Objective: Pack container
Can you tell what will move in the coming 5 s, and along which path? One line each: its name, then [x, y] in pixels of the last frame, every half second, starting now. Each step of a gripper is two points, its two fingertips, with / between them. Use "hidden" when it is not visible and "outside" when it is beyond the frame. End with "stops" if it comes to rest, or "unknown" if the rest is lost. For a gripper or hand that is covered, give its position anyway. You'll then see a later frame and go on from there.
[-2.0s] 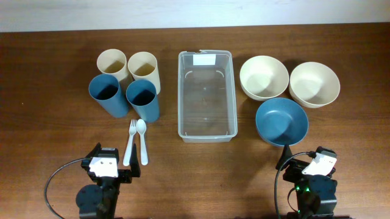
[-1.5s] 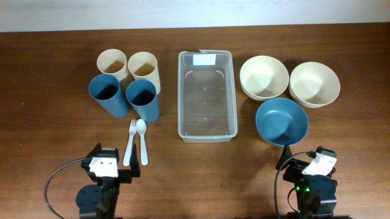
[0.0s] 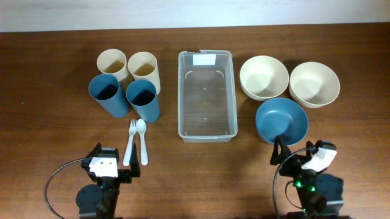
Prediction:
blue bowl: [282, 122] [282, 122] [282, 122] [282, 122] [281, 121] [280, 119] [280, 120] [280, 120] [279, 119] [280, 117] [279, 110]
robot's right gripper: [278, 136]/[306, 142] [296, 93]/[329, 107] [297, 116]/[325, 131] [292, 124]/[313, 135] [296, 134]/[298, 135] [301, 134]/[301, 134] [315, 121]/[316, 121] [296, 123]/[312, 133] [292, 133]/[298, 137] [292, 135]/[292, 135] [304, 129]/[304, 129]

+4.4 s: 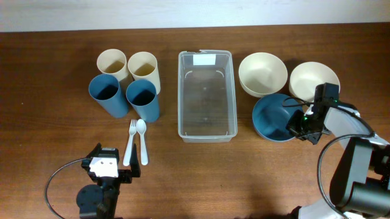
blue bowl: [278, 117] [286, 116] [247, 85] [214, 62] [205, 70] [200, 83] stops
cream bowl: [314, 85] [314, 85] [314, 85] [314, 85] [314, 85] [314, 85] [314, 85] [314, 85] [313, 83] [312, 82] [320, 77]
robot's right gripper: [291, 133]/[292, 134] [303, 131]/[303, 131] [281, 96]/[282, 96] [231, 70]/[231, 70] [220, 74]/[223, 75] [229, 58]/[238, 60] [334, 58]/[349, 69] [331, 81]/[346, 92] [323, 94]/[334, 103] [325, 98]/[326, 99] [328, 100]/[328, 100]

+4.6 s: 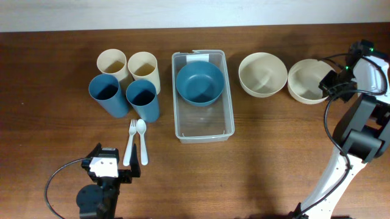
cream bowl: [312, 82] [322, 76] [289, 69] [229, 62] [201, 72] [198, 80] stops
cream bowl: [263, 75] [263, 75] [263, 75] [263, 75] [263, 75] [263, 75] [263, 75] [263, 75] [264, 75] [258, 63] [229, 54]
robot's right gripper: [325, 98]/[325, 98] [332, 100]/[332, 100] [347, 64]/[347, 65] [237, 56]/[237, 56] [213, 71]/[220, 72] [266, 44]/[279, 50] [275, 69]/[289, 76] [273, 79]/[284, 84] [277, 85]/[277, 85] [291, 69]/[291, 69] [229, 62]/[229, 62]

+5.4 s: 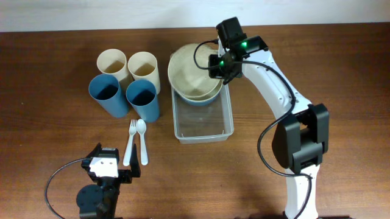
cream bowl: [195, 71] [196, 76] [198, 78] stops
blue cup: [108, 95] [108, 95] [108, 95] [108, 95] [108, 95] [108, 95] [108, 95] [108, 95] [108, 97] [111, 97] [135, 83]
robot's left gripper: [101, 144]/[134, 145] [101, 144]/[134, 145] [99, 143]/[133, 143] [93, 140]/[128, 140] [55, 98]/[96, 92] [63, 86]/[100, 82] [68, 103]/[99, 92] [80, 99]/[95, 93] [85, 100]/[93, 96] [90, 104]/[90, 104] [93, 78]/[93, 78]
robot's right gripper: [211, 73]/[217, 73] [248, 55]/[267, 61] [321, 59]/[345, 79] stops

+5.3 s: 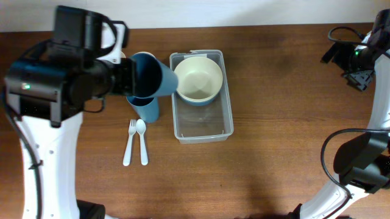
blue cup: [150, 75] [174, 81] [198, 95] [212, 104] [212, 107] stops
blue cup: [143, 100] [143, 100] [143, 100] [143, 100] [143, 100] [144, 101] [147, 102] [148, 101] [156, 84] [196, 82] [204, 89]
robot's left gripper: [132, 75]/[132, 75] [171, 78]/[171, 78] [201, 89]/[201, 89] [196, 89]/[203, 92] [182, 61]/[202, 67] [120, 64]/[143, 65] [126, 100]/[142, 99] [136, 108]/[136, 108] [137, 81]/[137, 81] [180, 78]/[180, 78] [191, 84]/[193, 85]

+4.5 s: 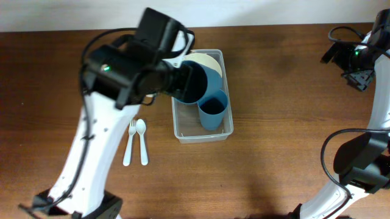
blue cup: [196, 82] [204, 89] [215, 104] [215, 105] [210, 108] stops
cream cup: hidden [115, 71] [115, 71] [115, 71] [115, 71] [111, 73] [107, 75] [107, 74] [107, 74] [110, 75] [104, 50]
robot's left gripper: [180, 78]/[180, 78] [191, 84]/[193, 85] [183, 83]/[195, 88] [112, 62]/[133, 64] [95, 64]/[110, 61] [104, 69]/[109, 68] [102, 69]/[107, 68] [86, 52]/[100, 49] [89, 72]/[102, 70] [97, 74]/[97, 74] [88, 54]/[88, 54]

